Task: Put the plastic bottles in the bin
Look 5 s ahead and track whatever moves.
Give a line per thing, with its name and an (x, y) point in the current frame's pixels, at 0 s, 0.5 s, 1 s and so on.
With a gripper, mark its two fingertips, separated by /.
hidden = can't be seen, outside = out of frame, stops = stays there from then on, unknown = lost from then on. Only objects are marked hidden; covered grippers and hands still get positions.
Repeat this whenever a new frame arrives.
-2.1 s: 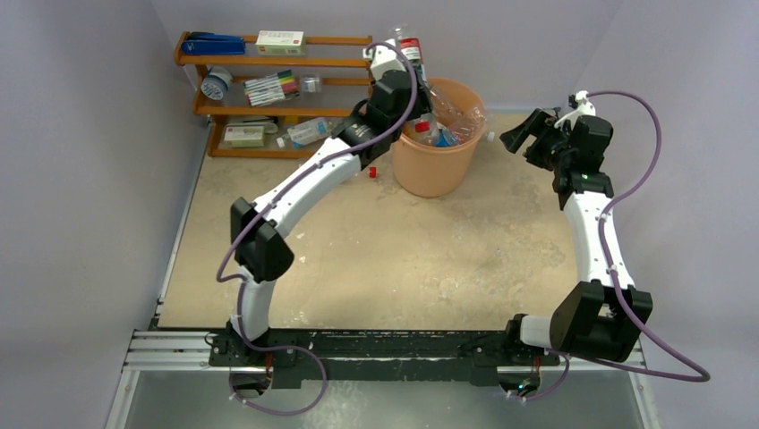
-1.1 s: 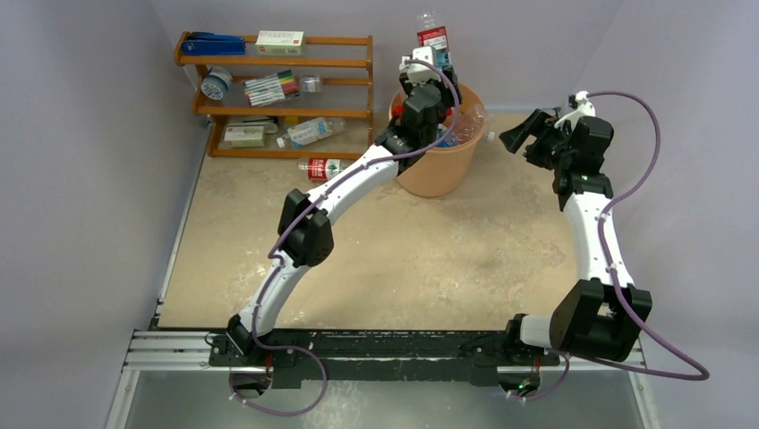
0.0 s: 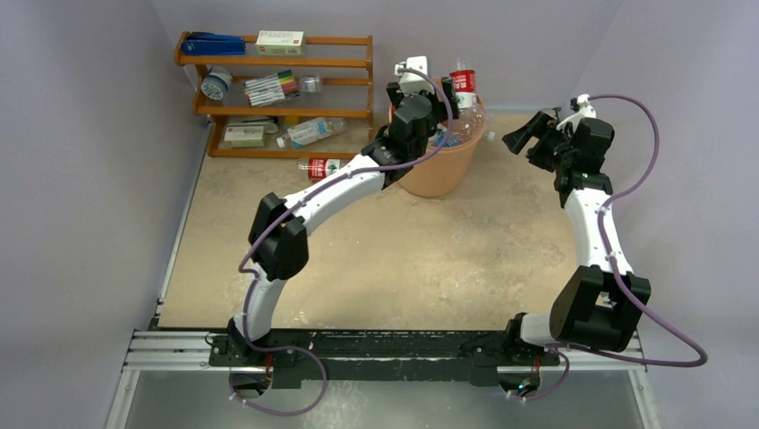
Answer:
green-tinted bottle: (460, 133) (460, 133) (460, 133) hidden hidden hidden (465, 104) (502, 71) (507, 65) (493, 72) (480, 78)
robot's left gripper: (417, 92)/(452, 89) (364, 97)/(402, 88) (328, 167)/(362, 157) (327, 178)/(361, 168) (326, 179)/(360, 168) (321, 180)/(355, 168) (319, 182)/(352, 170) (312, 194)/(344, 182) (310, 203)/(341, 189) (310, 207)/(340, 194) (311, 210)/(342, 197)
robot's right gripper: (506, 137)/(529, 149) (514, 133)/(531, 148) (503, 132)/(511, 148) (489, 133)/(495, 149) (486, 133)/(489, 145) (486, 133)/(487, 140) (503, 103)/(505, 110) (547, 69)/(554, 76) (580, 52)/(592, 58) (550, 65)/(564, 67) (525, 62)/(539, 62)

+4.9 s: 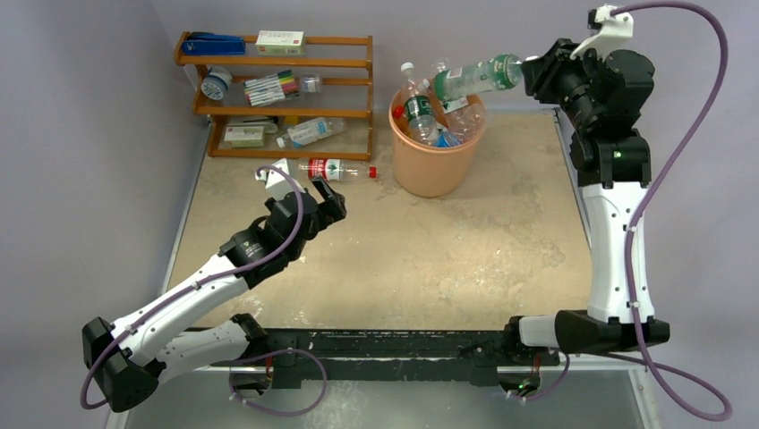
green-tinted bottle: (480, 77) (475, 84) (464, 92) (457, 99) stops
red-capped bottle with red label: (338, 169) (338, 169) (338, 169) (338, 169) (338, 169) (338, 169) (338, 169) (338, 169) (338, 170) (340, 178) (360, 191)
robot's left gripper: (311, 209)/(341, 196) (314, 209)/(344, 197) (317, 211)/(348, 199) (320, 211)/(350, 199) (322, 212)/(352, 200) (319, 196)/(350, 180) (309, 190)/(330, 166) (311, 187)/(324, 160) (323, 178)/(332, 158) (321, 187)/(330, 170) (345, 183)/(359, 172)
robot's right gripper: (527, 62)/(541, 63) (510, 62)/(525, 62) (491, 68)/(506, 66) (476, 82)/(492, 79) (460, 93)/(498, 86) (470, 77)/(518, 73) (466, 102)/(512, 94) (450, 123)/(491, 111) (449, 127)/(488, 114) (444, 134)/(482, 120) (431, 157)/(464, 141)

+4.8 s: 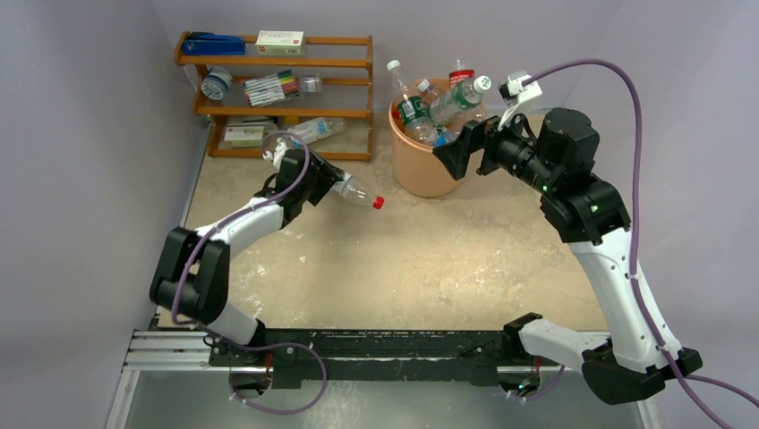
red-capped bottle with red label: (345, 185) (383, 201) (408, 224) (418, 237) stops
robot's left gripper: (328, 187)/(341, 173) (382, 189)/(395, 186) (404, 212)/(415, 218) (414, 220)/(426, 229) (417, 220)/(428, 229) (417, 220)/(429, 229) (417, 220)/(428, 230) (418, 219)/(429, 229) (419, 220)/(430, 230) (418, 219)/(430, 229) (417, 213)/(430, 222)
robot's right gripper: (436, 147)/(470, 131) (422, 168)/(451, 154) (415, 172)/(442, 160) (408, 181)/(432, 169) (408, 182)/(432, 169) (408, 182)/(432, 169) (407, 182)/(432, 169) (407, 183)/(431, 171) (407, 184)/(429, 173) (409, 184)/(422, 177) (405, 192)/(427, 180)

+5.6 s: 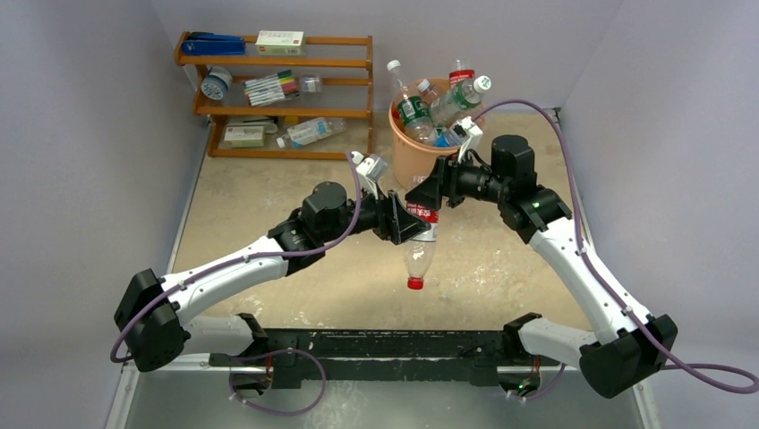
red-capped bottle with red label: (421, 232) (444, 179) (470, 117) (467, 106) (454, 115) (448, 115) (445, 117) (449, 116) stops
robot's left gripper: (413, 213)/(429, 223) (383, 206)/(406, 214) (371, 208)/(396, 214) (368, 208)/(394, 215) (368, 210)/(393, 216) (369, 210)/(394, 217) (372, 209)/(397, 216) (375, 210)/(400, 217) (376, 211)/(401, 218) (360, 196)/(388, 197) (322, 173)/(349, 164)
robot's right gripper: (407, 194)/(422, 187) (439, 127)/(464, 120) (481, 72)/(513, 73) (471, 72)/(502, 74) (458, 81)/(487, 81) (445, 86)/(474, 85) (441, 91)/(469, 89) (440, 86)/(482, 81) (454, 76)/(497, 73) (459, 107)/(499, 104) (450, 156)/(483, 155)

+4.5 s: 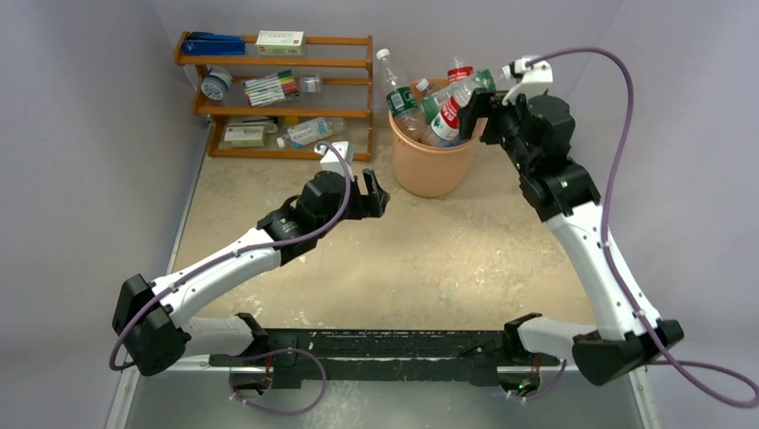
robot's left gripper: (358, 195)/(387, 195) (320, 172)/(347, 163) (277, 168)/(300, 152) (271, 161)/(280, 142) (281, 158)/(281, 142) (277, 153)/(276, 136) (275, 149)/(273, 132) (279, 148)/(278, 130) (280, 146)/(280, 129) (282, 145)/(282, 134) (283, 145)/(283, 136)
robot's right gripper: (460, 109)/(499, 107) (449, 157)/(482, 157) (439, 175)/(468, 174) (435, 184)/(463, 182) (430, 190)/(456, 188) (426, 188)/(453, 186) stops

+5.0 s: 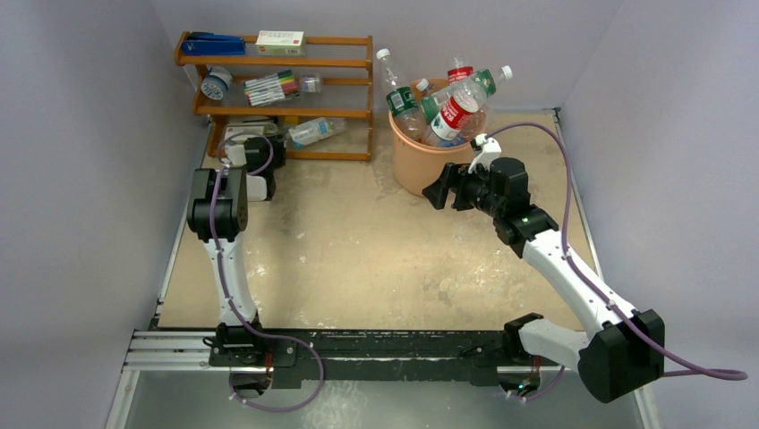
orange bin: (436, 139) (436, 139) (436, 139) (436, 139) (436, 139) (436, 139) (436, 139) (429, 143) (414, 157) (386, 174) (377, 178)
clear bottle with red label: (461, 94) (461, 94) (461, 94) (461, 94) (461, 94) (461, 94) (461, 94) (454, 98) (444, 117) (421, 143) (415, 150)
green-tinted bottle: (464, 92) (464, 92) (464, 92) (464, 92) (464, 92) (464, 92) (463, 93) (457, 98) (441, 118) (409, 144) (397, 152)
red-capped bottle with red label: (454, 115) (454, 115) (454, 115) (454, 115) (454, 115) (453, 116) (452, 117) (442, 128) (413, 148) (368, 163) (353, 164)
small bottle with blue-white label: (312, 132) (313, 143) (319, 162) (341, 199) (358, 235) (357, 246) (355, 250) (355, 252) (352, 254) stops
clear bottle with dark green label: (400, 95) (400, 95) (400, 95) (400, 95) (400, 95) (400, 95) (399, 95) (393, 100) (381, 106) (369, 112) (368, 114)
small clear bottle with white cap: (438, 107) (438, 107) (438, 107) (438, 107) (438, 107) (438, 107) (437, 107) (429, 111) (419, 126) (400, 144) (395, 149)
robot's left gripper: (283, 145)/(283, 136) (282, 155)/(282, 145) (282, 171)/(282, 162) (302, 200)/(305, 191) (323, 223)/(328, 215) (318, 232)/(324, 224) (314, 239)/(320, 231) (314, 239)/(321, 231) (312, 240)/(319, 232) (310, 240)/(317, 233) (309, 244)/(315, 237)
robot's right gripper: (424, 190)/(450, 187) (427, 189)/(453, 185) (436, 190)/(463, 187) (450, 188)/(478, 189) (485, 183)/(507, 193) (500, 147)/(511, 165) (504, 113)/(509, 131) (454, 115)/(457, 129) (452, 144)/(456, 157) (431, 181)/(437, 190) (422, 218)/(432, 223)

